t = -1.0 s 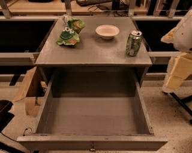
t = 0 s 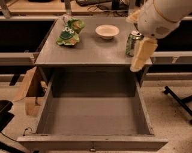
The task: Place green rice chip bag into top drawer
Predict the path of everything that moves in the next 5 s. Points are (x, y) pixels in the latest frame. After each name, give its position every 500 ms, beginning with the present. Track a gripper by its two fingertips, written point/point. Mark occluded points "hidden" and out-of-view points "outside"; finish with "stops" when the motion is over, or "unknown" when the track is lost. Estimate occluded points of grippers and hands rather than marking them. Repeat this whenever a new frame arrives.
robot gripper with yellow fingers: (134, 70)/(127, 20) (106, 53)/(92, 3) (82, 45)/(72, 1) (71, 41)/(64, 2) (75, 37)/(64, 5) (79, 33)/(64, 9) (80, 33)/(63, 12) (80, 34)/(63, 17) (77, 37)/(64, 22) (74, 33)/(68, 26) (72, 31)/(69, 28)

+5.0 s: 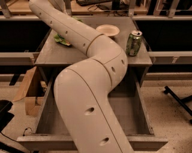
green rice chip bag: (69, 31) (70, 29) (71, 24) (77, 22) (85, 26) (92, 51) (97, 80) (99, 103) (99, 109) (99, 110) (99, 113)
robot gripper with yellow fingers: (72, 31)/(69, 28) (72, 29)/(70, 26) (73, 24)/(71, 21) (78, 19)/(75, 16) (85, 22)/(82, 19) (94, 46)/(91, 43) (99, 76)/(96, 72) (100, 98)/(97, 94) (98, 105)/(96, 100) (99, 107)/(96, 97) (103, 112)/(96, 88)

